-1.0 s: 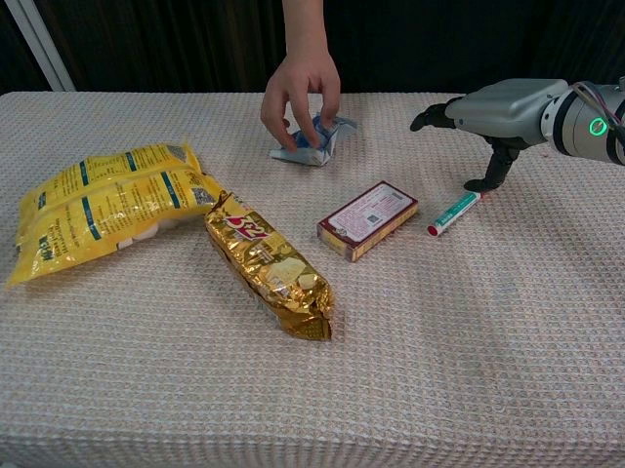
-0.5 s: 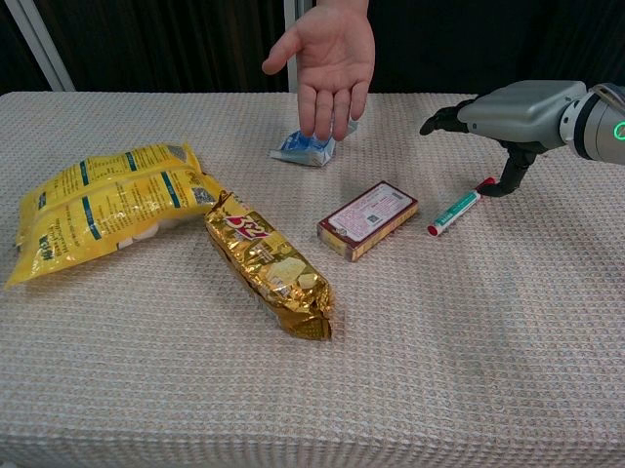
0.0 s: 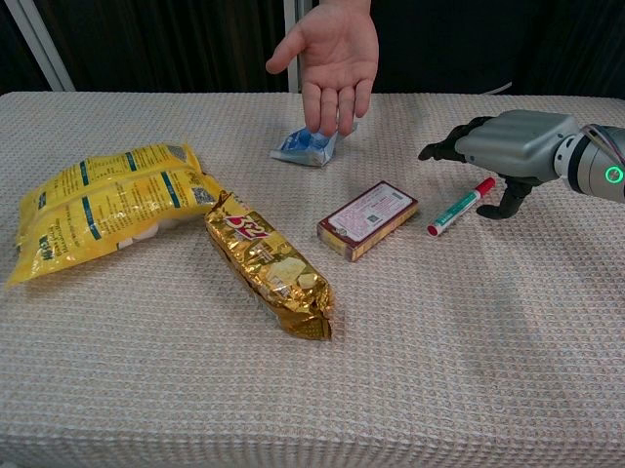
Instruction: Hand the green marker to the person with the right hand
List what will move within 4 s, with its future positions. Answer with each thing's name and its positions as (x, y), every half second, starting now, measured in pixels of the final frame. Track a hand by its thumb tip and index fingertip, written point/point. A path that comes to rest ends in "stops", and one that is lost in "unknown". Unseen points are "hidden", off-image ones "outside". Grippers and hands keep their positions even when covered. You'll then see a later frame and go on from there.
green marker with red cap: (461, 207) (461, 207) (465, 210) (468, 171) (470, 81) (369, 57) (367, 70) (366, 81) (361, 81)
human hand: (269, 70)/(312, 133) (271, 74)/(316, 135) (270, 80)/(314, 139) (272, 86)/(316, 143) (279, 90)/(325, 146) (294, 91)/(349, 135) (300, 92)/(356, 121) (301, 92)/(354, 115) (299, 91)/(347, 109)
five-fingered robot hand: (477, 211)/(419, 158) (468, 213)/(448, 199) (470, 219)/(455, 208) (468, 180)/(459, 166) (465, 92)/(458, 74) (370, 67)/(365, 48) (371, 80)/(367, 61) (391, 67)/(383, 28) outside

